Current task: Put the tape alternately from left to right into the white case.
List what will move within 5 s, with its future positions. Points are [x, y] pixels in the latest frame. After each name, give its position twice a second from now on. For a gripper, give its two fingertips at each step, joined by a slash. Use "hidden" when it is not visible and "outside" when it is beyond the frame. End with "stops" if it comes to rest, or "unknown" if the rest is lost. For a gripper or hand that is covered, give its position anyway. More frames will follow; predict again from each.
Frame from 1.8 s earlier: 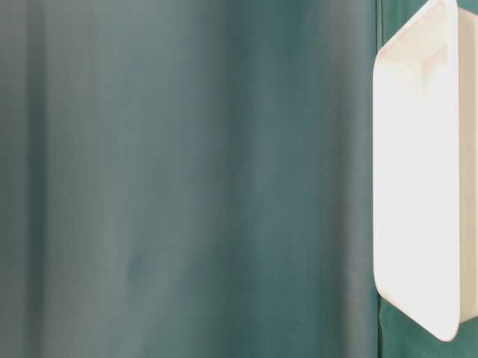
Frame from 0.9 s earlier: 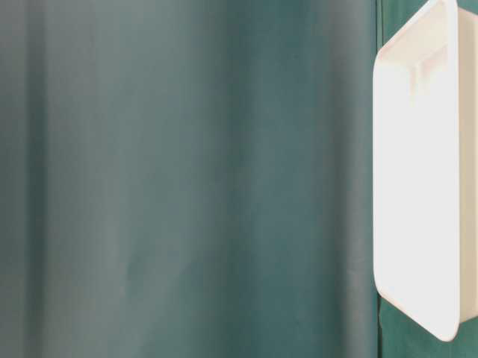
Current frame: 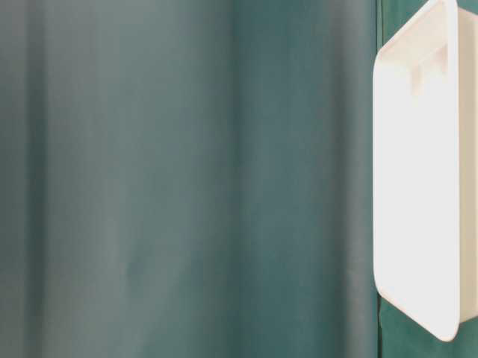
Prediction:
left gripper: outside [273, 25]/[295, 0] [327, 59]/[353, 28] [372, 75]/[401, 40] [417, 91]/[449, 52] [448, 105]/[477, 64] [462, 123]/[477, 82] [477, 149]/[477, 109] [477, 159]/[477, 123] [477, 163]/[477, 130] [477, 175]/[477, 152]
right gripper: outside outside [356, 339]/[392, 357] [361, 338]/[399, 357] [366, 337]/[405, 357] [370, 336]/[409, 357] stops

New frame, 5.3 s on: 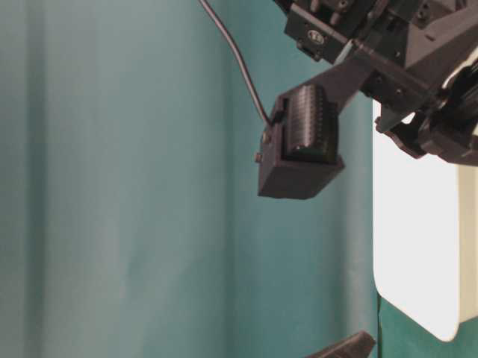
white tape roll: hidden [468, 213] [434, 229] [399, 248] [399, 253] [399, 253] [445, 255] stops
left gripper: [477, 179]/[477, 168] [475, 192]/[477, 180] [432, 222]/[455, 217] [391, 249]/[428, 254] [392, 255]/[424, 262] [392, 254]/[424, 262] [394, 256]/[437, 263] [391, 254]/[435, 260] [383, 206]/[432, 196] [363, 136]/[408, 112] [369, 122]/[414, 95]
right gripper: [370, 336]/[409, 357] [372, 337]/[411, 357] [373, 338]/[412, 357] [373, 338]/[412, 357] [373, 338]/[412, 357] [373, 338]/[412, 357] [373, 338]/[412, 357] [373, 338]/[412, 357] [373, 338]/[412, 357] [371, 336]/[410, 357] [383, 345]/[422, 357]

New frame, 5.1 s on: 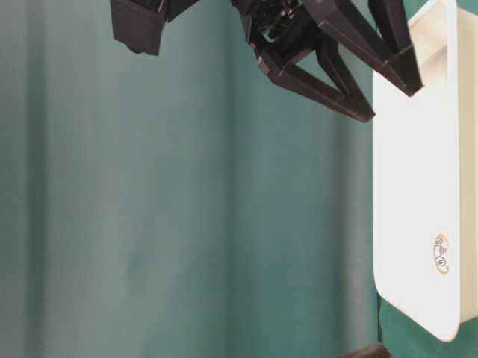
black tape roll: hidden hidden hidden hidden hidden hidden hidden hidden [416, 309] [399, 227] [393, 178]
left gripper: [370, 119]/[416, 92] [370, 119]/[416, 92] [370, 119]/[416, 92] [370, 119]/[416, 92] [370, 119]/[416, 92] [370, 119]/[416, 92] [370, 119]/[416, 92] [370, 119]/[416, 92] [370, 119]/[416, 92] [375, 118]/[420, 91] [384, 117]/[431, 90]
right gripper: [385, 348]/[424, 357] outside outside outside outside outside outside outside [384, 292]/[400, 305] [371, 220]/[389, 223] [369, 176]/[386, 174]

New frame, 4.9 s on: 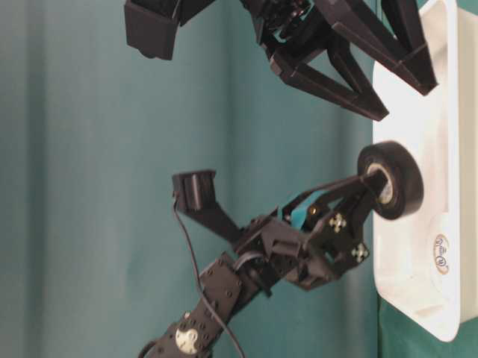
black tape roll: [391, 180] [400, 171] [438, 159] stops
left gripper: [384, 117]/[431, 90] [384, 117]/[431, 90] [384, 117]/[431, 90] [384, 117]/[431, 90] [384, 117]/[431, 90] [384, 117]/[431, 90] [392, 111]/[439, 84] outside outside outside outside
right gripper: [367, 178]/[384, 177] [375, 169]/[393, 166] [369, 172]/[405, 167] [366, 191]/[403, 190] [368, 237]/[408, 249] [379, 283]/[417, 305] [384, 294]/[423, 317] stops

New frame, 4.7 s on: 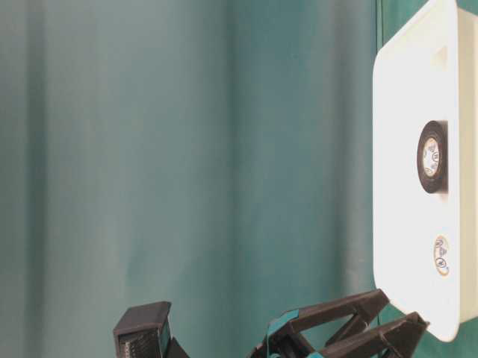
blue tape roll: hidden hidden hidden hidden hidden [423, 1] [410, 37] [390, 86] [390, 91] [406, 98] [417, 103]
left gripper: outside outside outside outside outside outside [382, 45]/[400, 34] [368, 89]/[383, 88] [370, 92]/[384, 93] [371, 91]/[389, 96] [372, 90]/[394, 97]

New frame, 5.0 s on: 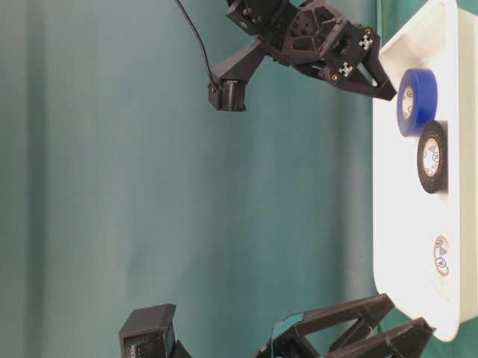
left gripper: [372, 90]/[394, 97] [372, 89]/[395, 95] [373, 68]/[401, 62] [374, 47]/[407, 30] [374, 28]/[412, 3] [379, 22]/[416, 0] [383, 25]/[420, 0] stops
right gripper: [390, 298]/[429, 322] [390, 298]/[429, 322] [390, 298]/[429, 322] [390, 298]/[429, 322] [389, 298]/[428, 322] [401, 290]/[441, 314] [453, 274]/[470, 293] [477, 265]/[477, 279] [477, 259]/[477, 272] [477, 254]/[477, 265] [477, 243]/[477, 254]

